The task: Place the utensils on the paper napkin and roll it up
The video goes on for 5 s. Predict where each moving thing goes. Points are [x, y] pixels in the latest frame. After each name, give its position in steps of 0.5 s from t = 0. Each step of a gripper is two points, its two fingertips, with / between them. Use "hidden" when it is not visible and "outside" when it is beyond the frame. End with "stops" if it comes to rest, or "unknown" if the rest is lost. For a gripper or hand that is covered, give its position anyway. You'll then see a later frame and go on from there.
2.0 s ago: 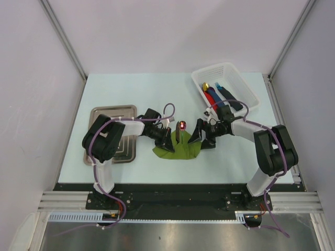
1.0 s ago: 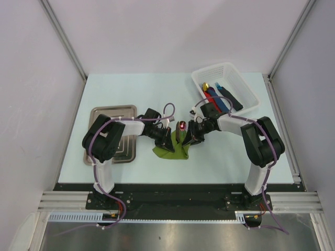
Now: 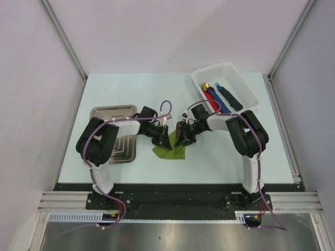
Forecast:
robot's left gripper: [171, 149]/[172, 149] [169, 151]/[170, 151] [169, 152]/[169, 152] [162, 145]/[164, 145] [163, 141]/[166, 140] [165, 142]/[166, 141] [165, 145]/[167, 144] [167, 147]/[167, 147] [166, 148]/[166, 148] [164, 149]/[164, 149] [163, 150]/[163, 150]
robot's right gripper: [175, 146]/[176, 147] [174, 146]/[175, 146] [172, 146]/[173, 146] [167, 143]/[173, 147] [166, 142]/[173, 146] [168, 143]/[173, 146] [169, 144]/[173, 146] [171, 140]/[175, 143] [178, 130]/[182, 132] [173, 135]/[175, 136] [173, 139]/[175, 139]

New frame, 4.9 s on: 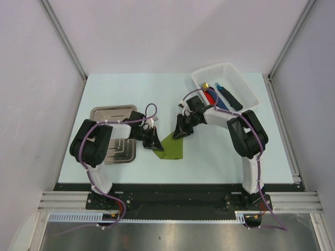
robot's left gripper: [163, 150]/[163, 150] [162, 148]/[163, 148] [172, 147]/[174, 147] [174, 154]/[174, 154] [174, 154]/[174, 154] [174, 154]/[174, 154] [175, 151]/[175, 151] [176, 155]/[176, 155] [176, 155]/[176, 155] [176, 155]/[176, 155] [157, 145]/[163, 143]
robot's right gripper: [173, 138]/[175, 138] [174, 142]/[175, 142] [174, 142]/[174, 142] [174, 141]/[175, 141] [176, 129]/[177, 130] [174, 139]/[175, 140] [174, 143]/[175, 143] [174, 143]/[175, 143] [172, 140]/[175, 140] [173, 143]/[175, 144] [174, 144]/[175, 144]

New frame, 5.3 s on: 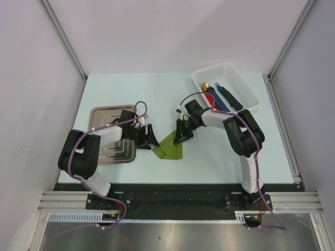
robot's left gripper: [151, 148]/[159, 146] [163, 149]/[169, 146] [163, 149]/[168, 147] [166, 147]/[167, 147] [163, 155]/[169, 151] [163, 156]/[169, 151] [167, 147]/[171, 144] [172, 147]/[172, 147] [174, 152]/[174, 152] stops
robot's right gripper: [174, 144]/[175, 144] [174, 144]/[175, 144] [174, 144]/[174, 144] [174, 144]/[174, 144] [174, 144]/[174, 144] [174, 144]/[174, 144] [174, 144]/[174, 144] [174, 144]/[174, 144] [174, 144]/[174, 144] [176, 139]/[177, 139] [179, 135]/[179, 135]

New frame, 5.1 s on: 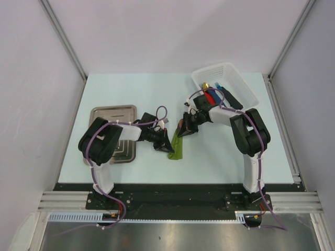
robot's left gripper: [174, 152]/[174, 152] [175, 151]/[175, 151] [182, 149]/[182, 149] [182, 151]/[183, 151] [182, 152]/[186, 150] [182, 152]/[186, 150] [181, 149]/[185, 147] [179, 143]/[180, 142] [179, 156]/[180, 156] stops
robot's right gripper: [178, 136]/[179, 136] [177, 140]/[177, 140] [177, 140]/[177, 140] [177, 140]/[177, 140] [182, 130]/[185, 131] [178, 135]/[183, 136] [182, 140]/[182, 140] [182, 140]/[182, 140] [182, 140]/[182, 140] [182, 138]/[183, 138] [180, 140]/[180, 140]

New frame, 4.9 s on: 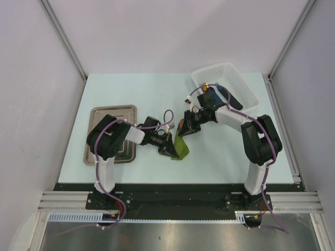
green paper napkin: [180, 146] [180, 146] [180, 146] [180, 146] [180, 146] [180, 146] [180, 143] [177, 133] [177, 120] [175, 123] [172, 133]
iridescent spoon: [180, 137] [180, 137] [180, 137] [180, 137] [180, 137] [180, 136] [179, 133] [178, 122] [175, 110] [173, 114] [169, 126]
dark metal knife: [178, 138] [178, 138] [178, 138] [178, 138] [178, 138] [178, 138] [178, 134] [178, 123] [176, 111] [173, 113] [169, 124]
robot's left gripper: [179, 157]/[179, 157] [179, 155]/[179, 155] [181, 149]/[183, 148] [179, 155]/[179, 155] [179, 155]/[179, 155] [179, 155]/[179, 154] [176, 147]/[178, 145] [159, 120]/[168, 121] [150, 103]/[161, 111] [155, 108]/[160, 122] [169, 116]/[170, 128]
robot's right gripper: [179, 135]/[180, 136] [185, 151]/[185, 151] [185, 151]/[185, 151] [184, 145]/[186, 146] [180, 135]/[184, 137] [180, 137]/[181, 137] [181, 135]/[181, 135] [180, 123]/[180, 123] [177, 107]/[177, 107] [175, 109]/[175, 109] [170, 122]/[170, 122]

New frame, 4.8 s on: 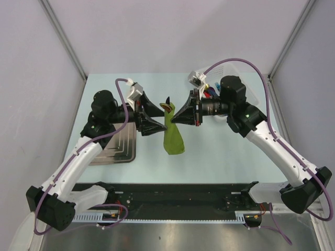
green paper napkin: [173, 132] [170, 134] [171, 136] [169, 126] [168, 122] [167, 120] [167, 120] [168, 107] [168, 101] [165, 101] [163, 101]
iridescent spoon: [170, 125] [167, 127] [167, 128] [163, 118] [163, 114] [167, 114] [167, 111] [161, 96] [158, 88] stops
dark metal knife: [170, 123] [167, 125] [166, 125] [162, 114] [162, 111] [165, 112] [165, 109] [159, 94] [156, 87] stops
robot's left gripper: [166, 115]/[168, 127] [172, 119]/[172, 128] [171, 125]/[171, 125] [166, 112]/[166, 112] [166, 110]/[166, 110] [170, 114]/[170, 114] [171, 111]/[171, 111] [163, 91]/[163, 91] [161, 86]/[161, 86] stops
robot's right gripper: [171, 120]/[171, 120] [168, 122]/[168, 122] [167, 123]/[168, 118] [176, 134]/[179, 122] [182, 128]/[182, 128] [174, 126]/[174, 126] [169, 123]/[169, 123] [187, 98]/[192, 95] [172, 104]/[179, 95] [166, 112]/[171, 102] [162, 114]/[166, 105]

